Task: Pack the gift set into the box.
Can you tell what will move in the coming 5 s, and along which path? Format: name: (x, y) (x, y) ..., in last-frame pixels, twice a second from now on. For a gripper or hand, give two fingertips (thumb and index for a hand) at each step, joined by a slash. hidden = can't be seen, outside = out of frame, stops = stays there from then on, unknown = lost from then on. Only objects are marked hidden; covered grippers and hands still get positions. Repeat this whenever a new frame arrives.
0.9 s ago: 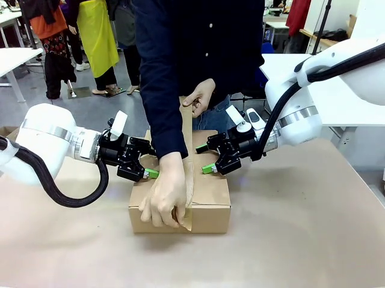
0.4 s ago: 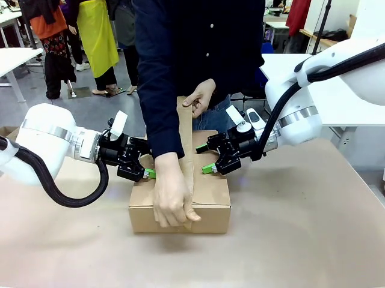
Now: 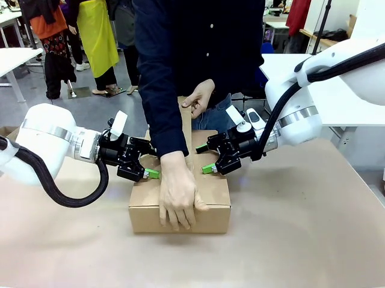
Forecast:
hand on the left: (208, 209)/(194, 225) (205, 167)/(192, 201) (201, 144)/(190, 176) (201, 141)/(189, 171) (199, 131)/(189, 159) (196, 114)/(190, 138) (188, 124)/(180, 137) (193, 114)/(190, 127) outside outside outside
hand on the right: (182, 106)/(188, 112) (182, 107)/(176, 107) (181, 104)/(182, 109) (181, 115)/(180, 111) (186, 123)/(187, 127) (188, 120)/(191, 130) (198, 119)/(208, 128) (210, 126)/(219, 133) outside (220, 136)/(226, 145) (219, 137)/(224, 147)
robot's left gripper: (159, 176)/(163, 155) (159, 176)/(163, 155) (159, 176)/(163, 155) (159, 176)/(163, 155) (159, 176)/(163, 155) (159, 176)/(163, 155) (159, 176)/(163, 155) (159, 176)/(163, 155) (157, 173)/(161, 152) (40, 147)/(57, 127) (22, 149)/(38, 131)
robot's right gripper: (198, 152)/(203, 170) (198, 152)/(203, 170) (198, 153)/(203, 170) (198, 153)/(203, 170) (198, 153)/(203, 170) (198, 153)/(203, 170) (197, 153)/(203, 170) (197, 153)/(203, 170) (198, 151)/(203, 168) (297, 130)/(298, 141) (318, 137)/(317, 145)

